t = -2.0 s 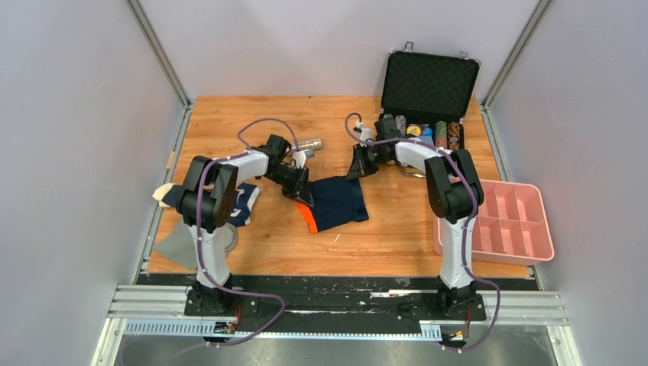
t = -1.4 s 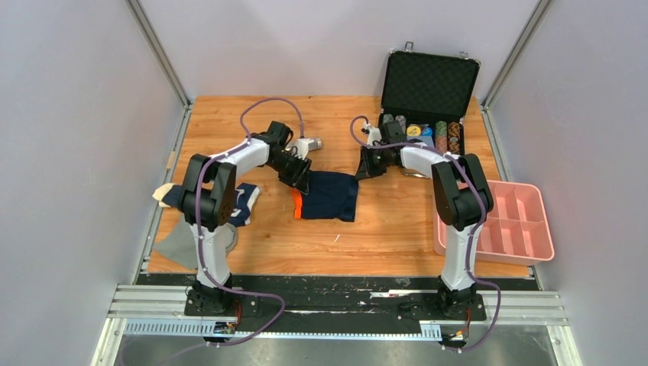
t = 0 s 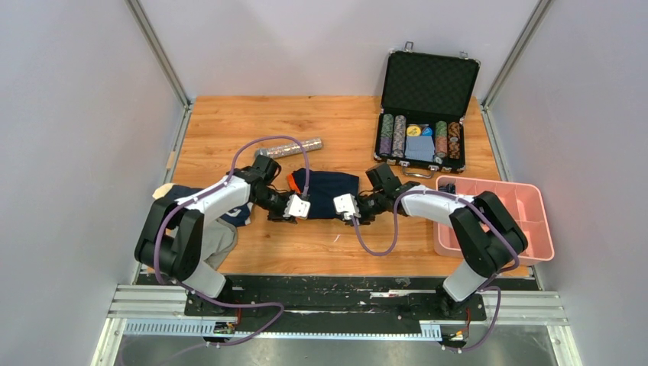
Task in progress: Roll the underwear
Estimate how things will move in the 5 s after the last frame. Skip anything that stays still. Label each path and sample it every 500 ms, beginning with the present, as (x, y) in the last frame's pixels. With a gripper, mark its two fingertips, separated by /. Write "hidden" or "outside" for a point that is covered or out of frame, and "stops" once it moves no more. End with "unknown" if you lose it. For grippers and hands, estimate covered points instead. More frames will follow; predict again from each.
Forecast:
robot's left gripper: (300, 215)/(297, 223) (300, 214)/(298, 223) (300, 216)/(297, 225) (300, 217)/(297, 225) (300, 217)/(297, 226) (300, 216)/(296, 228) (306, 214)/(302, 224) (309, 211)/(305, 218) (308, 217)/(304, 223) (308, 211)/(304, 217) (306, 211)/(305, 212)
robot's right gripper: (345, 224)/(342, 214) (347, 218)/(346, 216) (351, 218)/(351, 216) (357, 225)/(354, 221) (354, 223)/(351, 218) (353, 219)/(352, 218) (356, 223)/(355, 222) (356, 224)/(355, 223) (355, 223)/(355, 221) (355, 220)/(354, 219) (353, 217)/(353, 216)

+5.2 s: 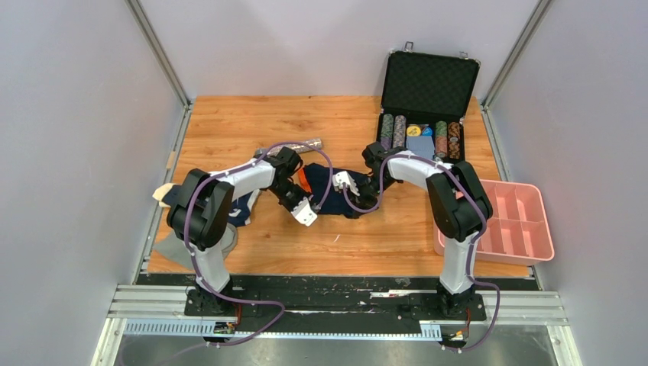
navy underwear with orange waistband: (335, 191) (335, 203) (335, 214) (331, 211) (329, 208) (329, 209) (328, 212) (328, 214) (325, 210) stops
robot's left gripper: (306, 210)/(306, 210) (304, 211)/(304, 211) (305, 224)/(305, 224) (306, 210)/(306, 210) (306, 203)/(306, 203) (303, 208)/(303, 208) (301, 227)/(301, 227) (303, 205)/(303, 205) (301, 199)/(301, 199) (298, 202)/(298, 202) (299, 204)/(299, 204)
robot's right gripper: (354, 217)/(353, 216) (356, 216)/(355, 215) (360, 230)/(359, 229) (359, 211)/(359, 210) (358, 199)/(358, 199) (359, 205)/(359, 205) (360, 222)/(360, 222) (358, 206)/(359, 206) (356, 198)/(357, 198) (354, 194)/(355, 194) (355, 187)/(358, 188)

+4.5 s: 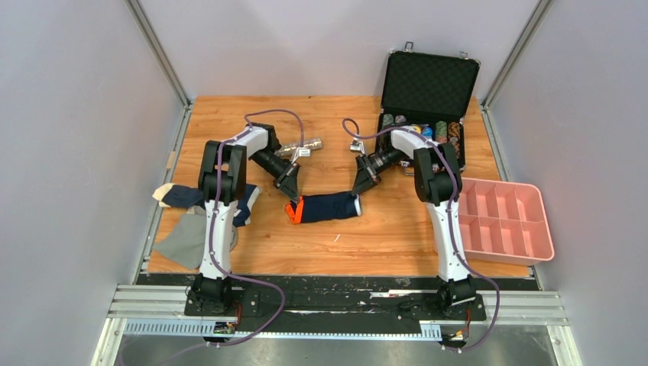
robot's left gripper: (298, 202)/(298, 202) (299, 204)/(299, 204) (296, 186)/(300, 189) (299, 175)/(304, 178) (301, 190)/(306, 193) (301, 195)/(306, 198) (303, 194)/(307, 197) (304, 196)/(308, 199) (292, 175)/(301, 181) (297, 207)/(299, 207) (294, 202)/(299, 201)
robot's right gripper: (354, 194)/(354, 194) (356, 185)/(359, 186) (364, 183)/(368, 179) (353, 191)/(357, 186) (355, 196)/(359, 191) (354, 202)/(356, 199) (355, 197)/(355, 196) (355, 194)/(356, 193) (357, 180)/(362, 174) (342, 187)/(346, 178) (343, 189)/(346, 183)

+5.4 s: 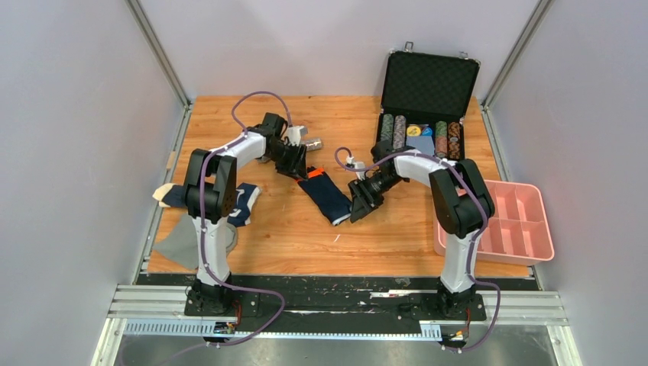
robot's left gripper: (299, 178)/(308, 179) (288, 181)/(299, 183) (300, 204)/(309, 204) (309, 185)/(319, 186) (290, 184)/(303, 186) (290, 208)/(302, 207) (283, 200)/(296, 198) (281, 196)/(294, 194) (280, 197)/(293, 195) (281, 197)/(294, 195) (287, 203)/(299, 200)
robot's right gripper: (352, 220)/(359, 216) (360, 181)/(364, 178) (350, 200)/(353, 198) (339, 235)/(342, 231) (343, 210)/(344, 198) (333, 217)/(329, 205) (331, 224)/(323, 212) (327, 225)/(320, 216) (325, 224)/(323, 222) (325, 214)/(324, 213) (337, 214)/(336, 212)

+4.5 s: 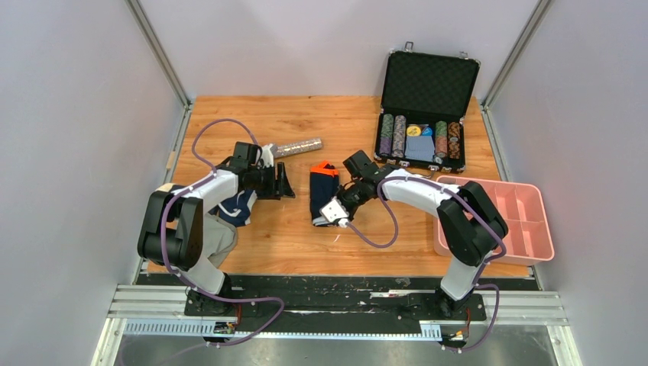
robot's left gripper: (281, 197)/(294, 195) (288, 203)/(300, 200) (319, 211)/(331, 206) (321, 205)/(334, 201) (310, 203)/(323, 199) (307, 207)/(320, 203) (307, 207)/(320, 203) (305, 205)/(318, 203) (321, 213)/(318, 231) (331, 218)/(325, 230) (332, 217)/(327, 224)
robot's right gripper: (325, 214)/(324, 212) (337, 213)/(336, 212) (343, 209)/(343, 208) (351, 200)/(349, 188) (341, 204)/(357, 199) (342, 207)/(353, 209) (345, 209)/(350, 211) (349, 214)/(350, 215) (344, 213)/(344, 214) stops

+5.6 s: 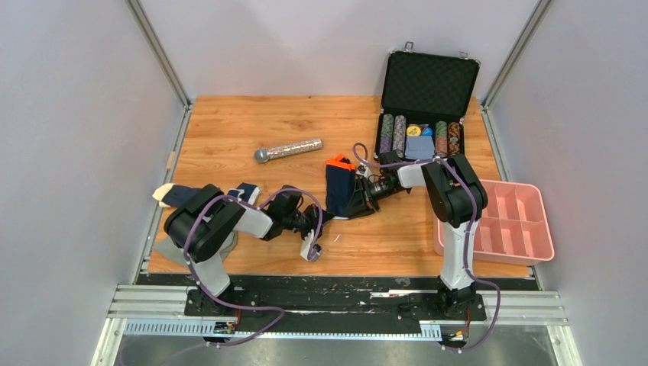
navy underwear with orange waistband: (340, 188) (336, 198) (336, 199) (336, 197) (336, 197) (337, 198) (337, 198) (337, 202) (337, 207) (338, 212) (339, 221)
robot's left gripper: (333, 218)/(333, 218) (329, 227)/(329, 227) (333, 223)/(333, 223) (332, 219)/(332, 219) (331, 216)/(331, 216) (331, 215)/(331, 215) (330, 210)/(328, 221) (332, 216)/(329, 237) (334, 224)/(331, 237) (334, 232)/(334, 232) (334, 231)/(334, 231)
robot's right gripper: (343, 214)/(346, 217) (360, 190)/(375, 174) (347, 239)/(347, 212) (338, 232)/(337, 204) (338, 238)/(336, 211) (336, 223)/(336, 215) (338, 220)/(338, 217) (341, 233)/(341, 230) stops

